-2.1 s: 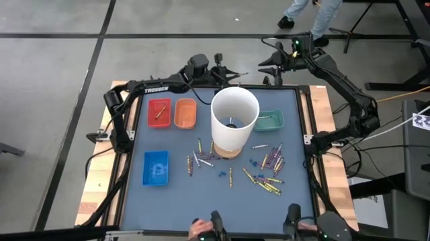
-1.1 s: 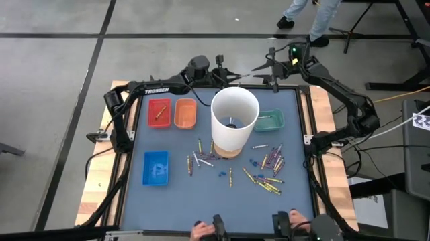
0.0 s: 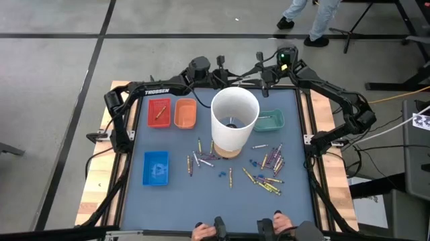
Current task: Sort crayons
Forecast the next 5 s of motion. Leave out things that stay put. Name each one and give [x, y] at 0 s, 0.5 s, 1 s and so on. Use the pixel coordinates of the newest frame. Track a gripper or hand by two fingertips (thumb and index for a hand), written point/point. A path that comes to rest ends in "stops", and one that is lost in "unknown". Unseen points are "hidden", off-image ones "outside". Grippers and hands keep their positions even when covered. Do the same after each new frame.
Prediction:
white crayon: [244, 77] [244, 77] [244, 76] [241, 72] [248, 79] [257, 90] [264, 101] [263, 112] [262, 117] [260, 120] [260, 122]
hand on the right: [274, 223]/[277, 214] [274, 223]/[277, 214] [275, 222]/[280, 213] [280, 220]/[289, 212] outside outside outside outside outside outside outside
robot's left gripper: [242, 78]/[242, 79] [242, 78]/[242, 79] [242, 78]/[242, 79] [241, 74]/[242, 78] [232, 67]/[233, 71] [206, 87]/[207, 91] [196, 117]/[195, 120] [186, 133]/[186, 136] [186, 140]/[186, 144] [188, 150]/[188, 154] [190, 159]/[187, 162]
robot's right gripper: [243, 81]/[242, 76] [243, 80]/[242, 76] [242, 78]/[242, 77] [243, 72]/[243, 70] [252, 75]/[252, 73] [263, 89]/[263, 88] [264, 105]/[264, 104] [264, 115]/[264, 114] stops

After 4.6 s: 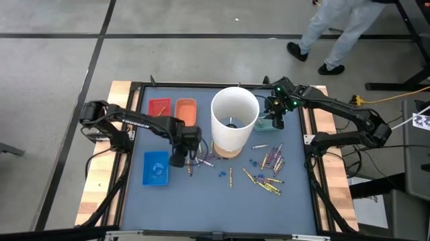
robot's left gripper: [188, 153]/[187, 156] [190, 160]/[188, 163] [191, 161]/[188, 163] [189, 160]/[186, 163] [188, 161]/[185, 163] [187, 163]/[185, 164] [188, 162]/[188, 162] [186, 166]/[186, 167] [161, 165]/[161, 165] [152, 163]/[152, 163] [145, 159]/[145, 159]

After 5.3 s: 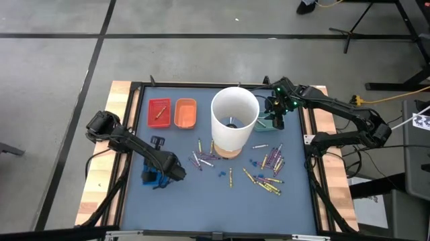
purple crayon: [195, 164] [195, 164] [195, 164] [195, 164] [195, 164] [195, 164] [195, 164] [195, 164] hidden [193, 163] [193, 153]
robot's left gripper: [148, 154]/[148, 155] [150, 154]/[149, 157] [158, 152]/[158, 155] [192, 157]/[191, 160] [192, 158]/[191, 161] [192, 160]/[191, 163] [192, 161]/[191, 163] [191, 162]/[190, 162] [192, 162]/[192, 162] [187, 153]/[187, 153] [184, 136]/[184, 137]

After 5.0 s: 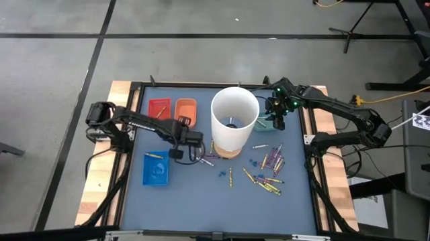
purple crayon: [193, 153] hidden hidden hidden [185, 119] stops
robot's left gripper: [184, 136]/[184, 137] [187, 125]/[187, 125] [184, 115]/[184, 115] stops
robot's right gripper: [265, 120]/[266, 114] [265, 120]/[266, 114] [265, 120]/[266, 114] [266, 120]/[266, 114] [265, 120]/[266, 114] [266, 120]/[266, 115] [265, 137]/[263, 130] [267, 135]/[267, 128] [274, 134]/[275, 128] [274, 137]/[275, 131] [267, 135]/[270, 131]

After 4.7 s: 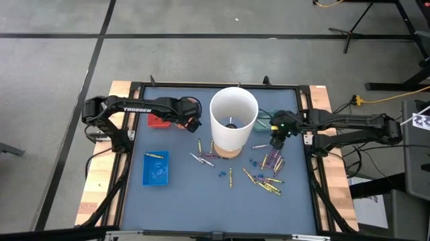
white crayon: [260, 146] [260, 146] [260, 146] [260, 146] [260, 146] [260, 146] [259, 142] [258, 141] [259, 140] [259, 135] [260, 131]
robot's right gripper: [270, 135]/[273, 131] [266, 138]/[269, 133] [266, 143]/[269, 138] [266, 144]/[269, 140] [265, 147]/[266, 142] [266, 147]/[267, 143] [266, 146]/[266, 145] [265, 145]/[265, 144] [265, 143]/[266, 142] [266, 139]/[266, 138] [270, 131]/[270, 130]

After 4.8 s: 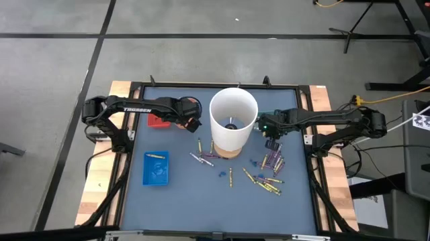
robot's left gripper: [182, 116]/[185, 118] [182, 116]/[185, 118] [182, 116]/[185, 118] [182, 116]/[185, 118] [189, 122]/[191, 124] [193, 134]/[195, 137] [203, 150]/[203, 154] [206, 153]/[206, 156] stops
robot's right gripper: [269, 133]/[270, 132] [274, 122]/[274, 122] [275, 120]/[275, 119] stops

